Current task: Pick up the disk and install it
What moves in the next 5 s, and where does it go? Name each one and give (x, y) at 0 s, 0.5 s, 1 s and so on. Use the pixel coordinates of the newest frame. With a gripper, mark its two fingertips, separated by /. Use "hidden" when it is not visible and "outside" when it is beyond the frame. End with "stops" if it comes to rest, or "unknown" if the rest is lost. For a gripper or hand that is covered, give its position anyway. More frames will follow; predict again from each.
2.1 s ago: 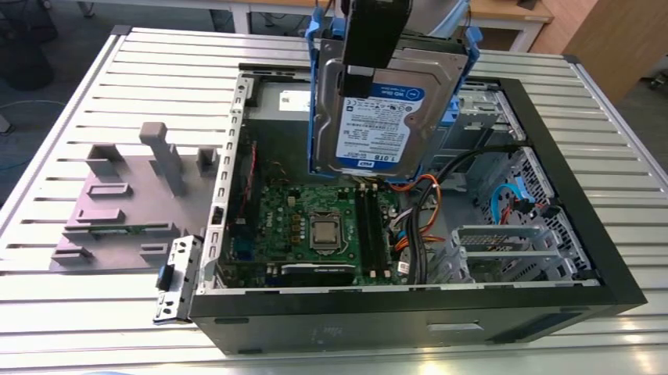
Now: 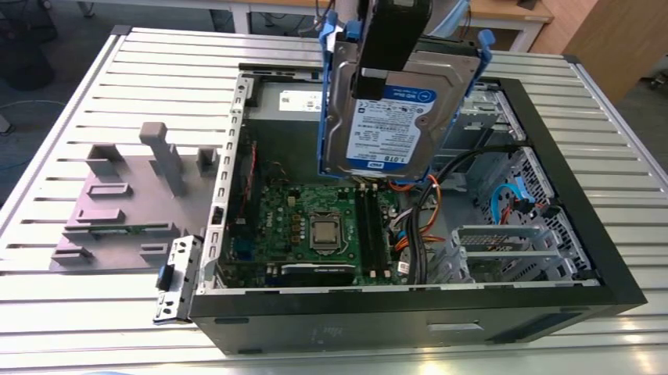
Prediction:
hard disk in blue caddy: (395, 108) (398, 109) (407, 112) (410, 114) (413, 116) (427, 120) (438, 122) (439, 122) (441, 122) stops
gripper: (367, 73)/(367, 95) (368, 73)/(368, 95) (381, 77)/(382, 99) (382, 79)/(383, 101) (382, 80)/(383, 102) (409, 87)/(411, 109) (411, 87)/(413, 110) (412, 87)/(414, 110) (414, 87)/(416, 110) stops

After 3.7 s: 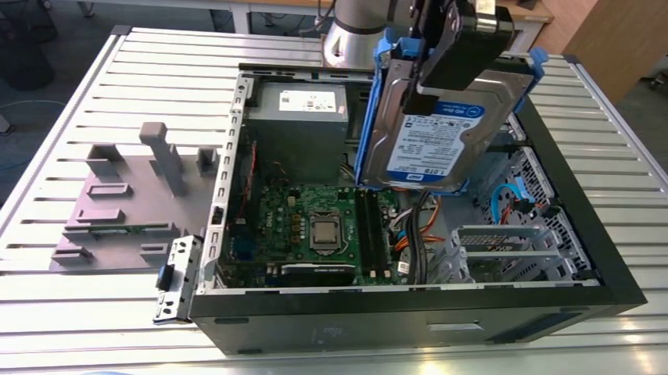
hard disk in blue caddy: (439, 122) (442, 122) (444, 122) (446, 123) (448, 123) (450, 123) (452, 123) (454, 123) (457, 123) stops
gripper: (412, 87)/(415, 110) (415, 87)/(418, 110) (417, 88)/(420, 110) (419, 88)/(423, 110) (422, 88)/(425, 111) (424, 88)/(427, 111) (426, 88)/(429, 111) (428, 89)/(431, 111) (429, 89)/(433, 111) stops

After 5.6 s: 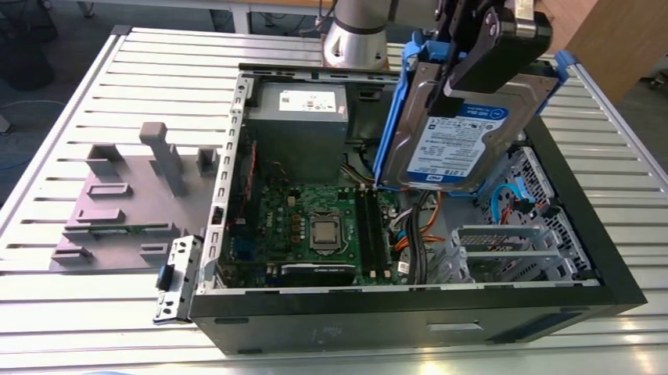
hard disk in blue caddy: (462, 124) (464, 124) (466, 124) (467, 124) (469, 124) (471, 124) (473, 125) (474, 126) stops
gripper: (435, 89)/(439, 112) (437, 89)/(441, 112) (439, 89)/(443, 112) (440, 90)/(445, 112) (443, 90)/(447, 112) (445, 90)/(450, 113) (446, 91)/(451, 113) (447, 92)/(452, 115) stops

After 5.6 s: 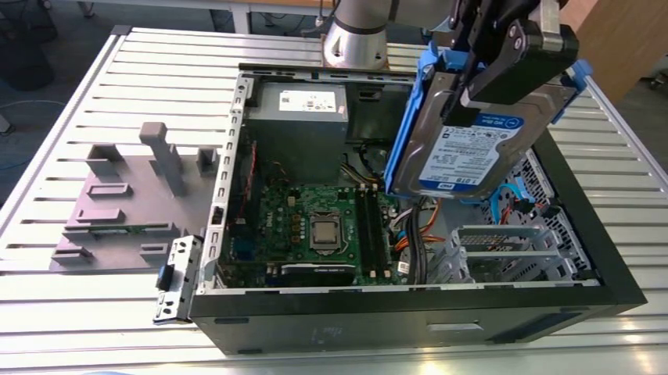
hard disk in blue caddy: (477, 131) (480, 140) (493, 169) (496, 178) (500, 187) (501, 188) (500, 183) (498, 175) (502, 174) (505, 174) (509, 174)
gripper: (449, 98)/(454, 121) (450, 98)/(455, 122) (465, 137)/(472, 165) (469, 149)/(477, 177) (472, 155)/(480, 184) (472, 156)/(480, 185) (472, 152)/(480, 182) (471, 144)/(477, 174) (473, 144)/(481, 174) (478, 144)/(487, 174) (482, 145)/(491, 174)

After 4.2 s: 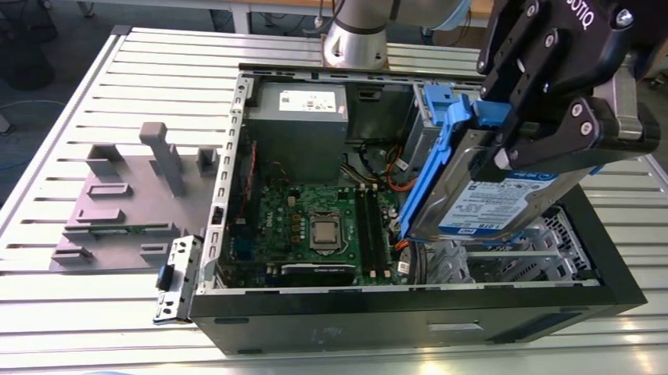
hard disk in blue caddy: (503, 174) (507, 174) (511, 175) (515, 175) (518, 175) (523, 175) (527, 176) (530, 177) (533, 177) (536, 178) (539, 178)
gripper: (476, 144)/(484, 174) (480, 145)/(489, 174) (483, 145)/(492, 174) (487, 146)/(497, 175) (492, 146)/(501, 175) (496, 147)/(506, 176) (500, 147)/(510, 176) (504, 148)/(514, 177) (507, 148)/(518, 178) (510, 149)/(521, 178) (513, 149)/(523, 178)

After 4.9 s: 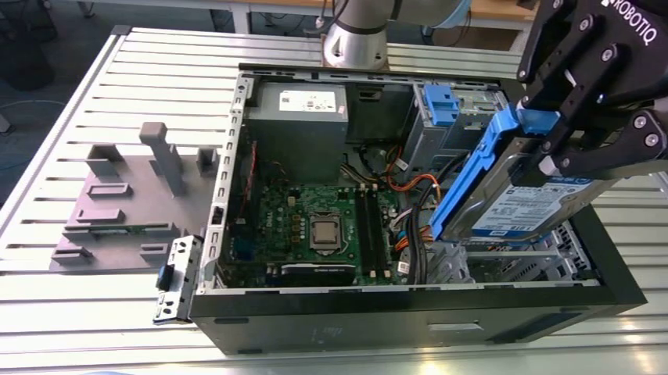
hard disk in blue caddy: (539, 178) (540, 178) (541, 178) (542, 179) (544, 179) (545, 179) (547, 179) (548, 179) stops
gripper: (512, 149)/(523, 178) (514, 150)/(524, 179) (515, 150)/(526, 179) (516, 150)/(527, 179) (518, 151)/(529, 179) (519, 151)/(530, 180) (521, 151)/(532, 180) (522, 151)/(533, 180) stops

